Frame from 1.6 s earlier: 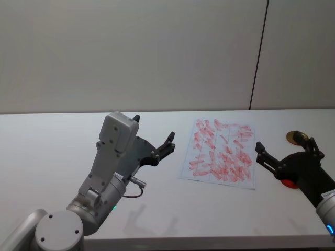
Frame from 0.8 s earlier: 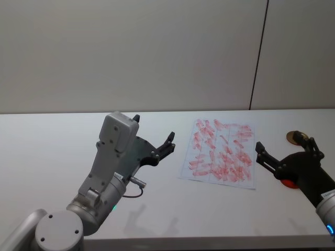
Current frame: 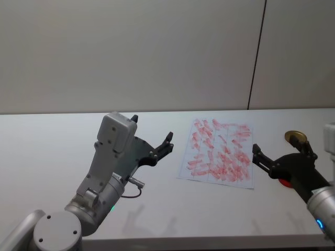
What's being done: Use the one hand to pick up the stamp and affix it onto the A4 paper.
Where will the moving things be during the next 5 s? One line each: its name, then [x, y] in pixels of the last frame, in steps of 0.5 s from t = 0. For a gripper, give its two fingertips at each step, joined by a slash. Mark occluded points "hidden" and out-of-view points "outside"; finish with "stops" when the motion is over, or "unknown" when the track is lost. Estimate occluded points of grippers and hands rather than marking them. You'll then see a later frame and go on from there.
wooden stamp: hidden hidden [296, 174] [296, 174] [296, 174] [296, 174] [296, 174] [296, 175] [293, 174] [290, 154] [267, 149]
robot's right gripper: [255, 149]/[290, 140] [261, 152]/[295, 147] [279, 154]/[312, 152] [287, 158]/[320, 158] [283, 164]/[313, 164] [281, 171]/[302, 171] [288, 174]/[295, 174] [289, 177]/[296, 177] [288, 177]/[295, 177] [285, 154]/[292, 154] [264, 139]/[271, 138]

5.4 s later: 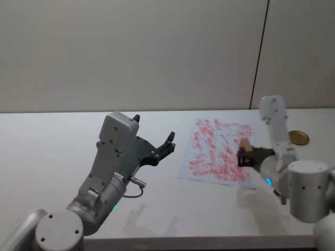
wooden stamp: [246, 150] [225, 160] [211, 164] [207, 168] [208, 170] [209, 170] [208, 161] [204, 139] [212, 128] [235, 130] [266, 145]
robot's right gripper: [239, 151]/[246, 150] [219, 161]/[225, 160] [204, 164]/[210, 163] [203, 170]/[209, 168] [203, 173]/[209, 171] [205, 174]/[211, 172] [207, 171]/[213, 169] [200, 140]/[206, 139] [202, 124]/[208, 123] [228, 128]/[234, 127] [262, 147]/[268, 147]

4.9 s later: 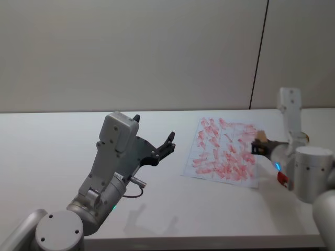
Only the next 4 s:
wooden stamp: [261, 142] [284, 160] [293, 172] stops
robot's right gripper: [254, 142]/[261, 142] [279, 162]/[286, 162] [288, 171]/[295, 171] [279, 169]/[298, 169] [276, 154]/[306, 155] [284, 139]/[316, 139] [289, 132]/[323, 131] [279, 133]/[314, 128] [261, 144]/[296, 134]

